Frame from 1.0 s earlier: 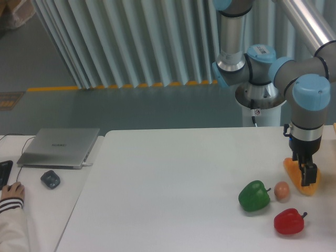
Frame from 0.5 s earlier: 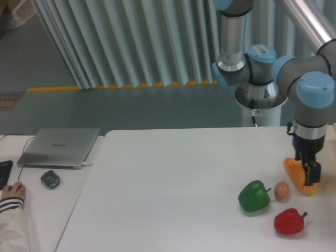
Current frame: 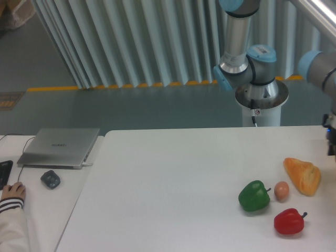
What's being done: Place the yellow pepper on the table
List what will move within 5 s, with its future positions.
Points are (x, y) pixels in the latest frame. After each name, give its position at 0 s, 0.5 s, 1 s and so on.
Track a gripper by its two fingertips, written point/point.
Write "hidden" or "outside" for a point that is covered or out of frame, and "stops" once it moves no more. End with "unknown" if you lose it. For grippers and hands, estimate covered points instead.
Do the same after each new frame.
yellow bell pepper: hidden hidden hidden hidden hidden hidden hidden hidden (334, 153) (323, 161) (313, 177)
gripper: outside outside outside outside outside outside outside outside outside (327, 168)/(323, 158) (320, 184)/(315, 174)

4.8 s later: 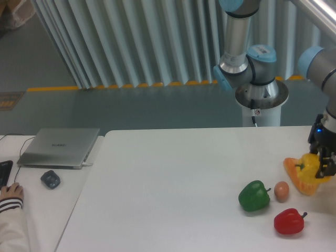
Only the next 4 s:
yellow bell pepper: (313, 169) (312, 188) (315, 195) (316, 199) stops
gripper: (319, 176)/(314, 166) (320, 198)/(314, 187) (327, 205)/(321, 195) (323, 207)/(317, 195) (328, 210)/(317, 188) outside/(326, 174) outside/(335, 155) outside/(329, 132) outside/(329, 117)

